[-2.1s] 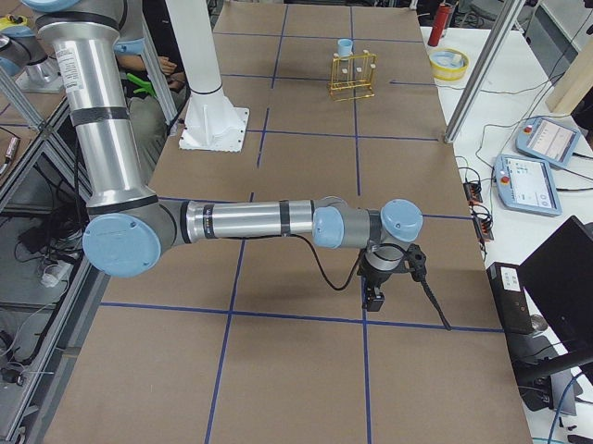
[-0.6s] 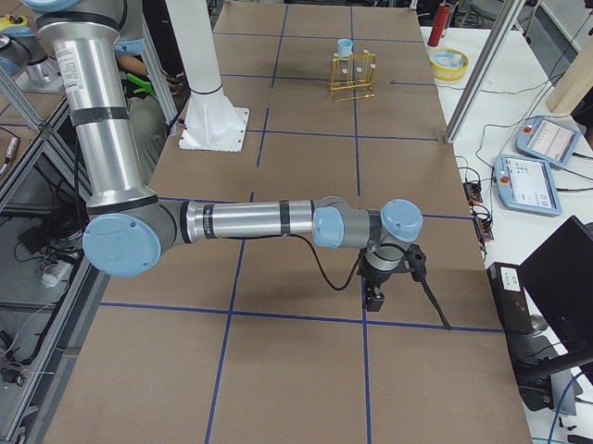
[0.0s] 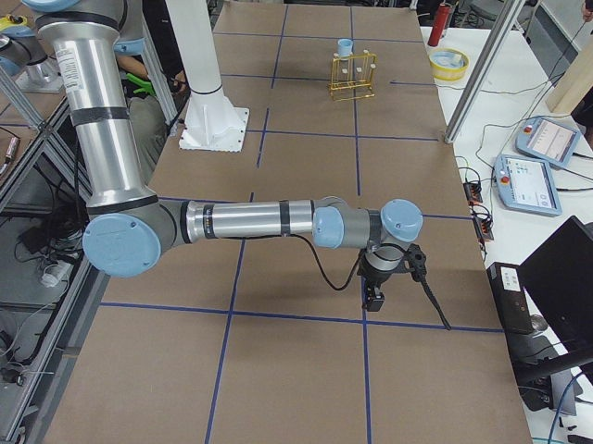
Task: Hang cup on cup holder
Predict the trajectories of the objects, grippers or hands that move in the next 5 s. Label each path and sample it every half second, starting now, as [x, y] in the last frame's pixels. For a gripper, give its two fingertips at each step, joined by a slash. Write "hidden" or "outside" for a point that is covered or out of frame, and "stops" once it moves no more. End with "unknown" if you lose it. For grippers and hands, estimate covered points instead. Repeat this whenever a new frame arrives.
robot's left gripper: outside/[338, 1] outside outside/[352, 1] [355, 5]/[356, 13] [351, 20]/[354, 27] [346, 18]/[350, 24] [343, 19]/[347, 26] [338, 26]/[341, 36] [334, 32]/[337, 42] [334, 38]/[338, 47] [335, 43]/[337, 52]

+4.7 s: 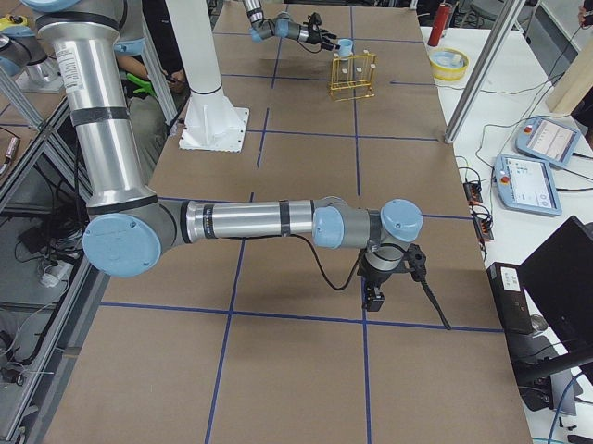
light blue cup: [345, 48] [345, 48] [345, 48] [345, 48] [345, 48] [345, 48] [345, 47] [346, 47] [346, 47] [347, 43] [347, 34]
robot's left gripper: [335, 41]/[338, 50] [333, 45]/[335, 55] [333, 46]/[335, 55] [337, 45]/[340, 53] [339, 46]/[342, 55] [343, 47]/[346, 56] [344, 49]/[348, 58] [345, 50]/[348, 58] [347, 50]/[350, 57] [350, 47]/[350, 56] [352, 34]/[351, 46]

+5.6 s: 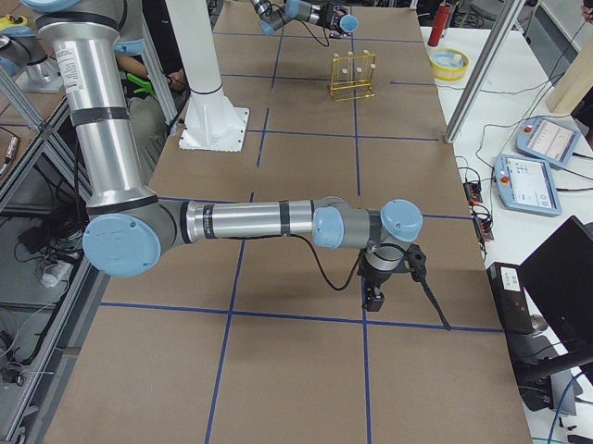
light blue cup: [347, 24] [344, 20] [342, 16] [340, 14] [338, 18] [336, 23] [336, 28] [336, 35] [337, 41] [338, 45] [338, 48]
robot's left gripper: [354, 17]/[351, 31] [355, 9]/[351, 23] [350, 4]/[347, 16] [344, 4]/[342, 12] [342, 13]/[340, 18] [340, 20]/[339, 23] [341, 28]/[339, 30] [341, 36]/[340, 38] [342, 41]/[340, 42] [343, 47]/[341, 48] [343, 49]/[342, 50]

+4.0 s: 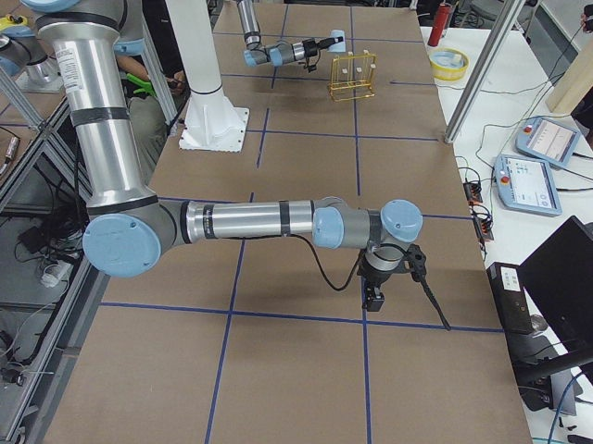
light blue cup: [337, 42] [338, 45] [338, 48] [338, 50] [338, 50] [337, 58] [336, 63] stops
robot's left gripper: [342, 41]/[340, 42] [343, 47]/[341, 48] [343, 49]/[341, 50] [343, 50]/[341, 51] [343, 50]/[341, 51] [342, 50]/[340, 51] [341, 46]/[339, 48] [337, 25]/[336, 33] [335, 11]/[334, 29] [334, 20]/[333, 40] [331, 32]/[328, 46]

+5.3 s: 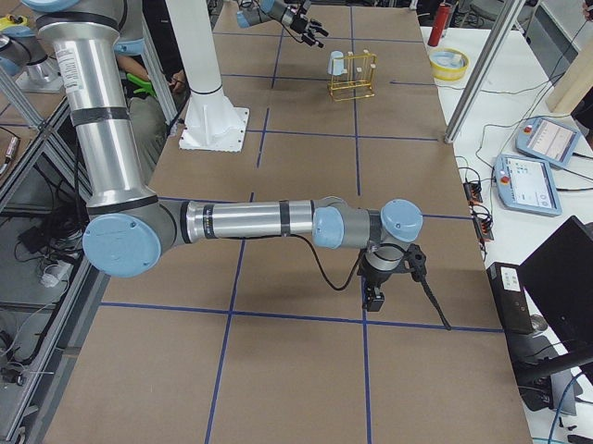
robot's left gripper: [327, 37]/[322, 48] [325, 44]/[318, 51] [322, 41]/[315, 46] [320, 32]/[315, 35] [330, 14]/[325, 19] outside outside stops

